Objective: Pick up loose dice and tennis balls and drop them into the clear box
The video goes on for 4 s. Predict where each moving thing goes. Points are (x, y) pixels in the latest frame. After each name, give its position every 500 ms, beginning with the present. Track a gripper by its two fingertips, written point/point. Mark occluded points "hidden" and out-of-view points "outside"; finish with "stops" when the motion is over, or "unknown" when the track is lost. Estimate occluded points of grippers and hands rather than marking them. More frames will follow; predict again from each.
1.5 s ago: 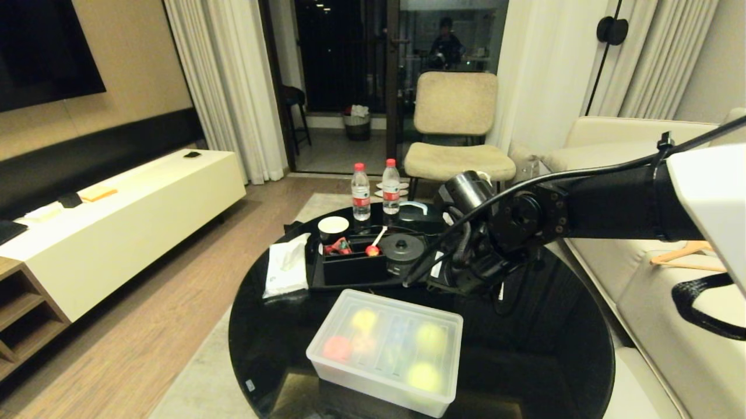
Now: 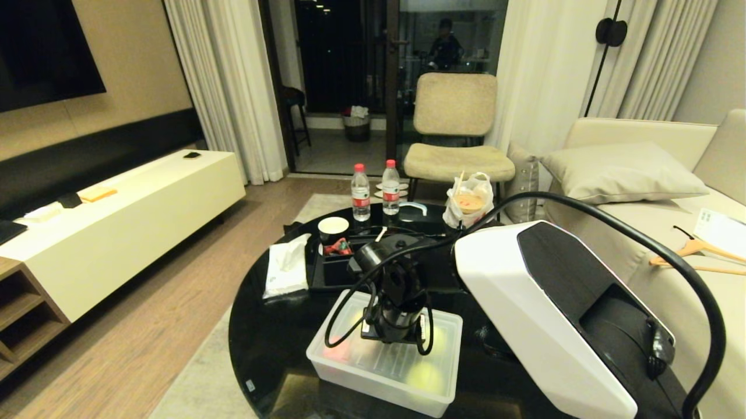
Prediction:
robot's right gripper: (401, 328)/(402, 328) (403, 317)/(404, 317) (450, 262)/(451, 262) (566, 239)/(567, 239) (707, 286)/(708, 287) outside outside outside outside

